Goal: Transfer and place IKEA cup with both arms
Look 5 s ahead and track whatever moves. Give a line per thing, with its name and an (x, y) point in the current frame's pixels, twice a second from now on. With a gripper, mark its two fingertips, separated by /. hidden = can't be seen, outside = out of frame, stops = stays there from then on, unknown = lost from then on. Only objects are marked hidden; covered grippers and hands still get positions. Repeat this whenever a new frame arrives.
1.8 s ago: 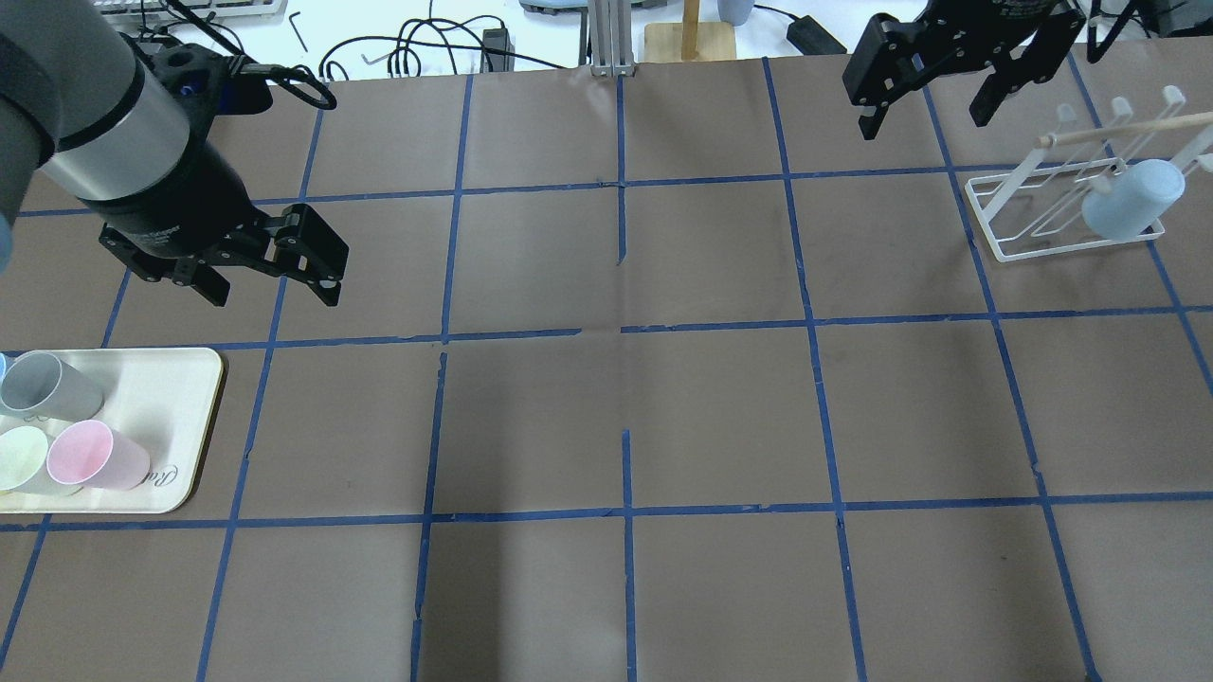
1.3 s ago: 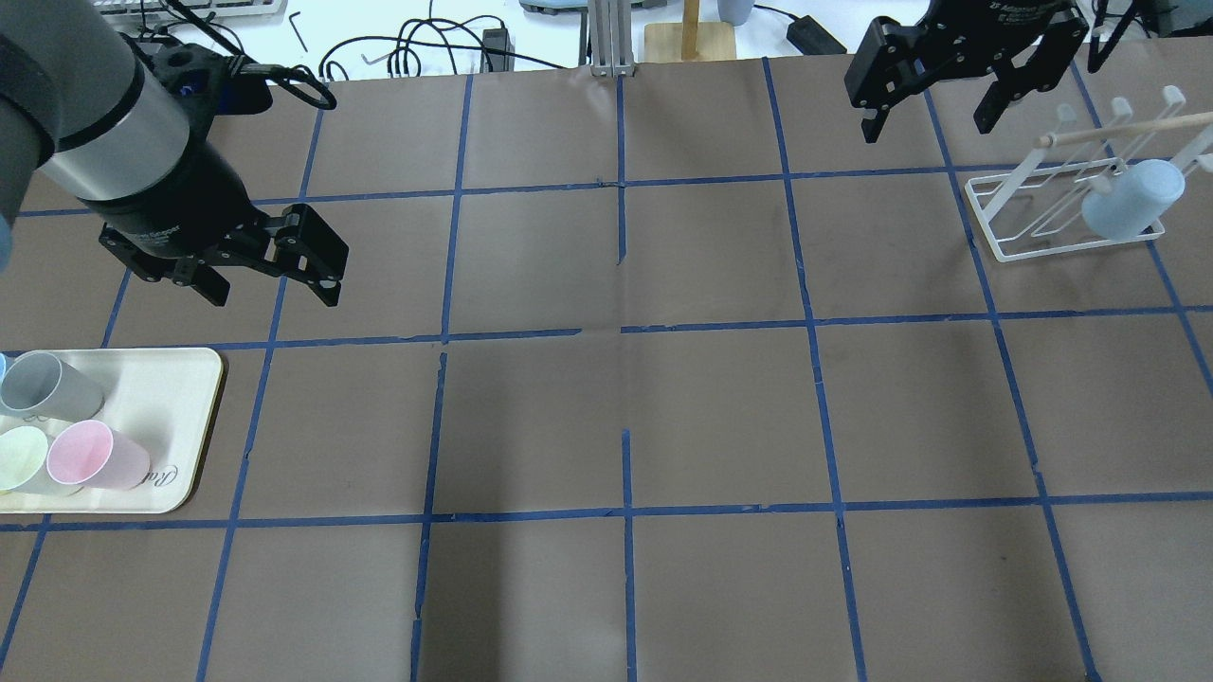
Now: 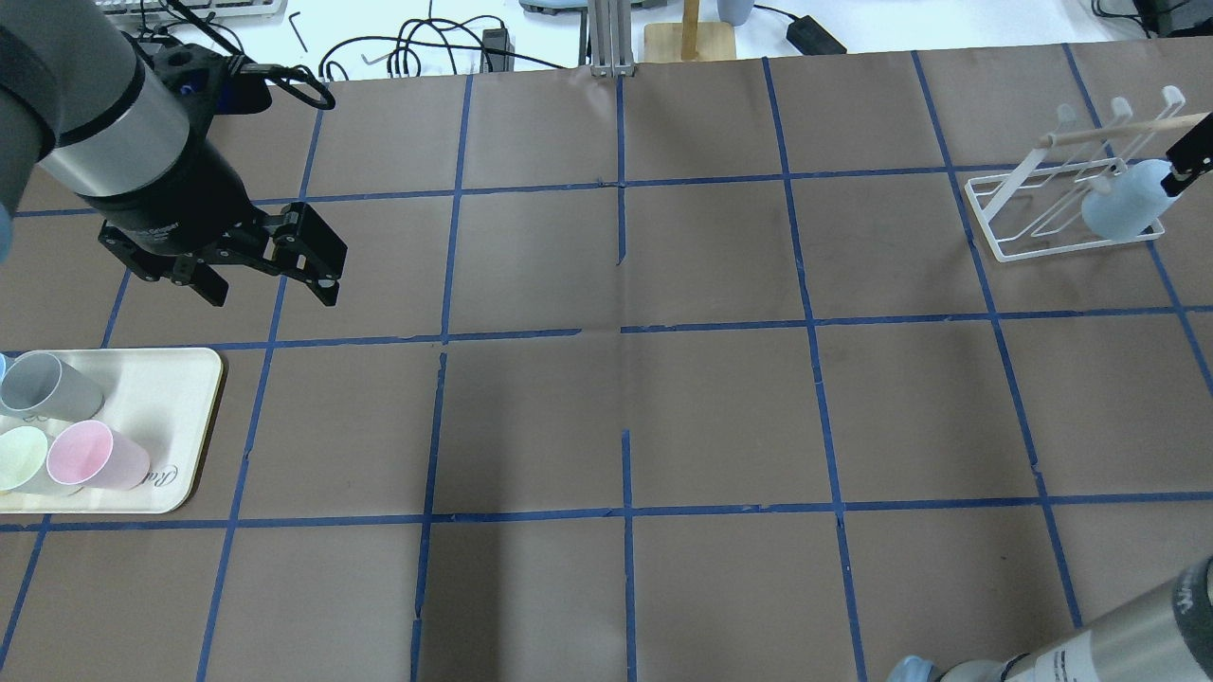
light blue cup: (1133, 199) (1133, 199) (1133, 199) (1132, 199) (1128, 199) (1133, 199) (1147, 186) (1171, 151) (1179, 118) (1062, 95) (872, 96)
robot's left gripper: (230, 297)/(330, 295) (235, 301)/(334, 299) (239, 303)/(337, 299) (291, 299)/(381, 288) (366, 260)/(432, 217) (450, 238)/(489, 170) (498, 208)/(507, 123) (521, 181)/(507, 85) (529, 161)/(502, 65) (528, 137)/(489, 36) (540, 137)/(507, 39)
robot's right gripper: (1168, 188)/outside (1138, 207)/(1208, 197) (1115, 210)/(1185, 199) (1117, 201)/(1187, 188) (1111, 201)/(1171, 190) (1122, 199)/(1170, 189) (1136, 185)/(1185, 175) (1172, 143)/outside (1189, 107)/outside (1071, 80)/(1112, 92) (884, 44)/(927, 93)

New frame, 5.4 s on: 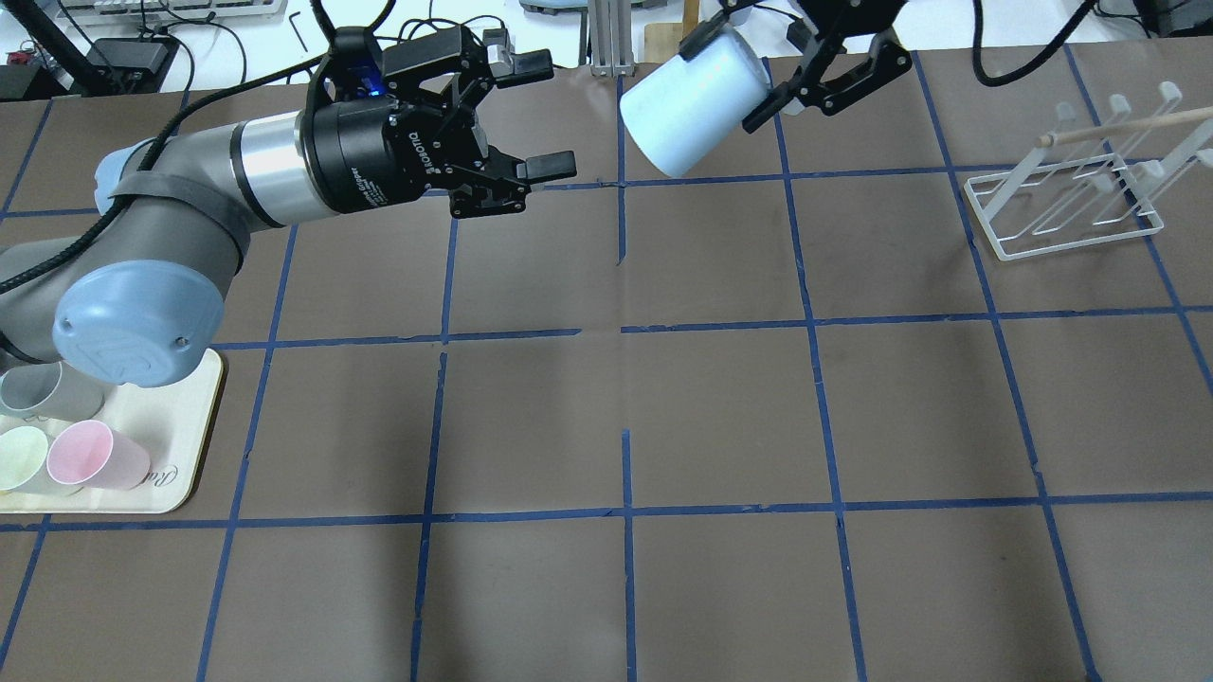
light blue cup: (694, 102) (639, 102) (637, 97) (634, 96) (634, 102) (623, 97) (615, 92) (590, 100) (504, 144) (411, 196) (309, 246)
robot's left gripper: (573, 155)/(550, 63) (584, 146)/(554, 49) (591, 118)/(546, 8) (629, 104)/outside (634, 76)/outside (629, 45)/(615, 15) (620, 33)/(615, 22) (597, 37)/(595, 30) (514, 96)/(513, 91) (439, 162)/(440, 158) (354, 224)/(356, 221)
robot's right gripper: (689, 62)/(746, 125) (627, 60)/(683, 133) (628, 53)/(683, 126) (624, 50)/(680, 124) (627, 55)/(685, 129) (633, 53)/(706, 140) (649, 47)/(734, 143) (746, 43)/(826, 116) (897, 55)/(980, 97) (1019, 82)/(1134, 84) (911, 109)/(1022, 109)

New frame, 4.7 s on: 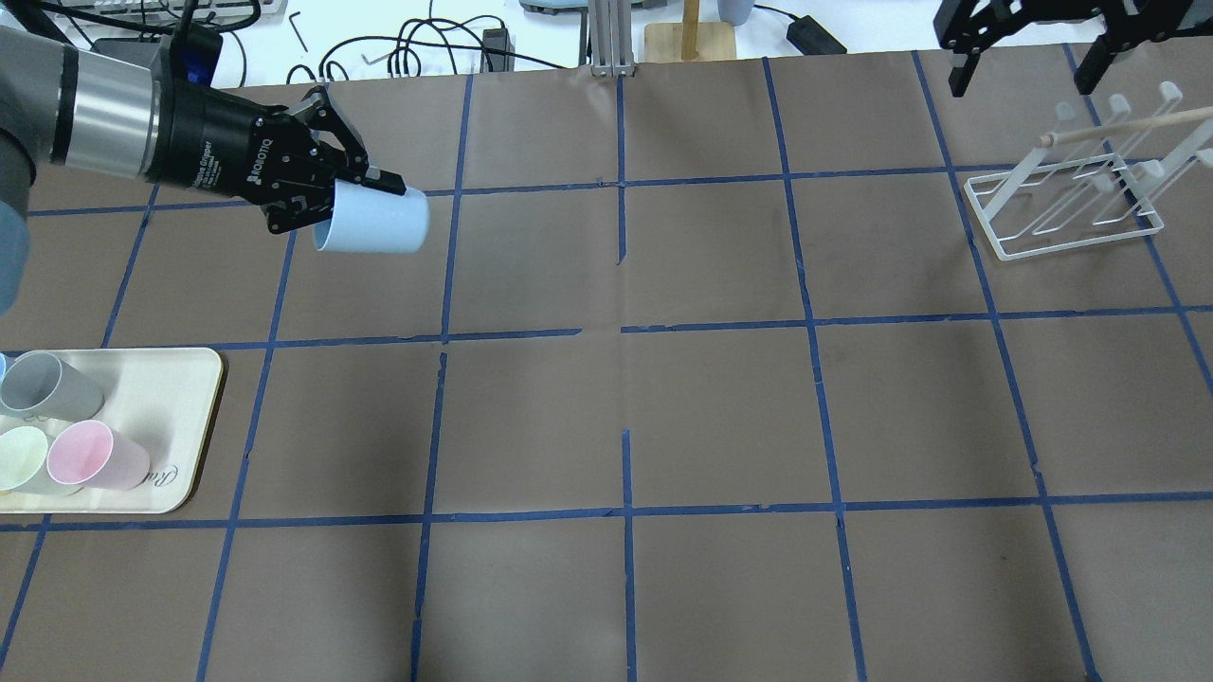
light blue cup: (372, 220) (252, 270) (136, 318) (92, 324) (90, 340) (101, 350) (112, 359) (121, 367) (127, 372) stops
robot's left gripper: (402, 190)/(404, 186) (290, 263)/(294, 261) (182, 317)/(186, 316) (132, 329)/(136, 329) (134, 344)/(137, 345) (138, 354)/(141, 355) (150, 367)/(153, 367) (157, 375)/(161, 376) (123, 382)/(173, 389) (79, 348)/(148, 355) (128, 288)/(206, 291)
robot's right gripper: (963, 92)/(1079, 90) (847, 118)/(953, 119) (820, 139)/(920, 142) (824, 149)/(921, 148) (819, 149)/(915, 148) (818, 150)/(914, 149) (818, 152)/(914, 148) (819, 153)/(913, 146) stops

